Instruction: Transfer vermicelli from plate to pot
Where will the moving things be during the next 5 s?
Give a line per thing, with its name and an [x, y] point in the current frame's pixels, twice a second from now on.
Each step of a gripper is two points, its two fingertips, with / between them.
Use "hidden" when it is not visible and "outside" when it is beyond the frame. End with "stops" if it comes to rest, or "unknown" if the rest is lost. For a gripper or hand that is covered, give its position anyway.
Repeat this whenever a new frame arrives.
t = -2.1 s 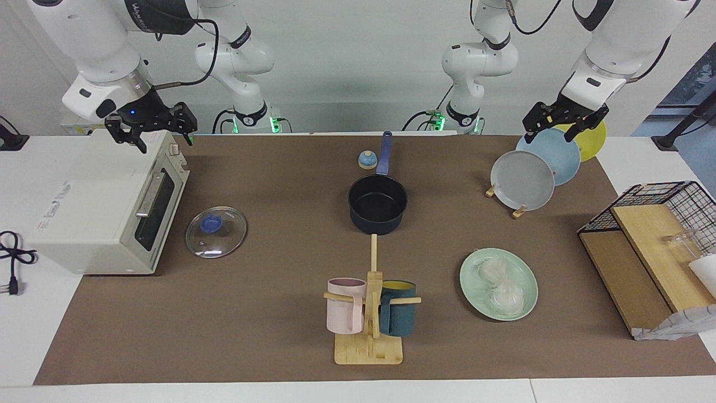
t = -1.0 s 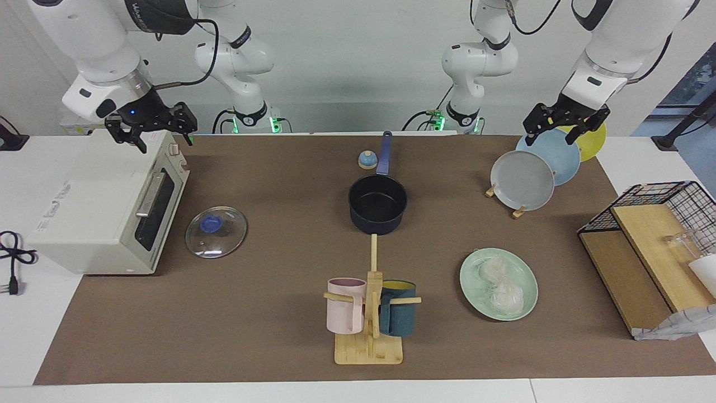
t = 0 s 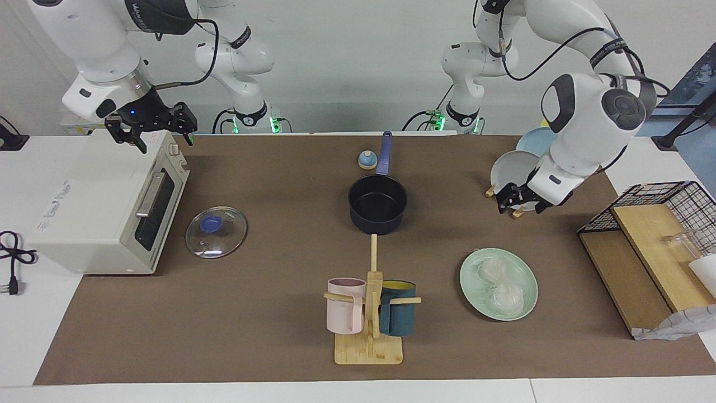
white vermicelli bundle: [501, 288] [501, 288] [501, 288] [501, 288] [503, 290] [508, 268] [490, 217] [440, 187] [401, 178] [381, 182] [378, 192]
robot's left gripper: [503, 213]/[537, 212] [489, 251]/[521, 250] [484, 274]/[516, 275] [484, 277]/[516, 279] [494, 280]/[504, 280] [502, 261]/[509, 262] [494, 203]/[502, 203] [431, 173]/[439, 173] [392, 161]/[399, 161] [374, 165]/[381, 165] [370, 180]/[376, 180]
robot's right gripper: [146, 150]/[189, 143] [146, 150]/[189, 143] [146, 150]/[189, 143] [146, 150]/[189, 143] [146, 150]/[189, 143] [147, 149]/[189, 142] [164, 170]/[203, 163] [183, 211]/[219, 203] [195, 226]/[228, 219] stops

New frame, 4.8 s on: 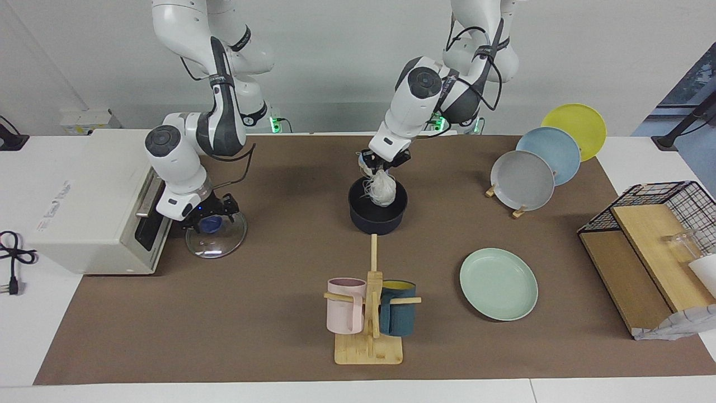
white vermicelli bundle: [380, 186] [376, 200] stops
glass lid with blue knob: [216, 232] [216, 232] [216, 232] [216, 232] [217, 231] [235, 223] [293, 207] [355, 198] [377, 198] stops
robot's left gripper: [372, 174]/[379, 174] [368, 191]/[374, 190] [370, 199]/[376, 198] [365, 198]/[388, 197] [404, 184]/[436, 183] [471, 175]/[504, 175] [484, 177]/[518, 178] [504, 172]/[538, 172] [515, 155]/[552, 153] [512, 154]/[549, 152] [518, 138]/[556, 137]
robot's right gripper: [200, 231]/[231, 221] [195, 231]/[226, 221] [198, 231]/[225, 222] [201, 230]/[223, 224] [201, 230]/[223, 223] [212, 224]/[234, 216] [280, 201]/[304, 196] [350, 191]/[372, 188] [370, 193]/[391, 191] stops

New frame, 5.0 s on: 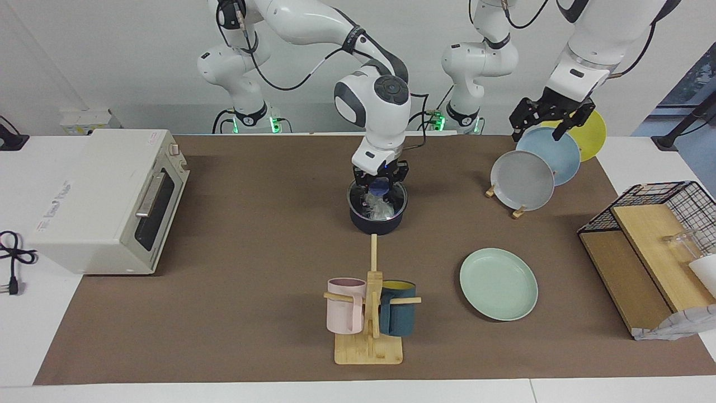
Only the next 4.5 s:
robot's right gripper: [367, 192]/[388, 190] [366, 192]/[389, 190] [344, 195]/[377, 193] [235, 195]/[272, 196] [169, 142]/[209, 144] [159, 146]/[199, 147] [159, 146]/[201, 147] [150, 147]/[192, 147] stops

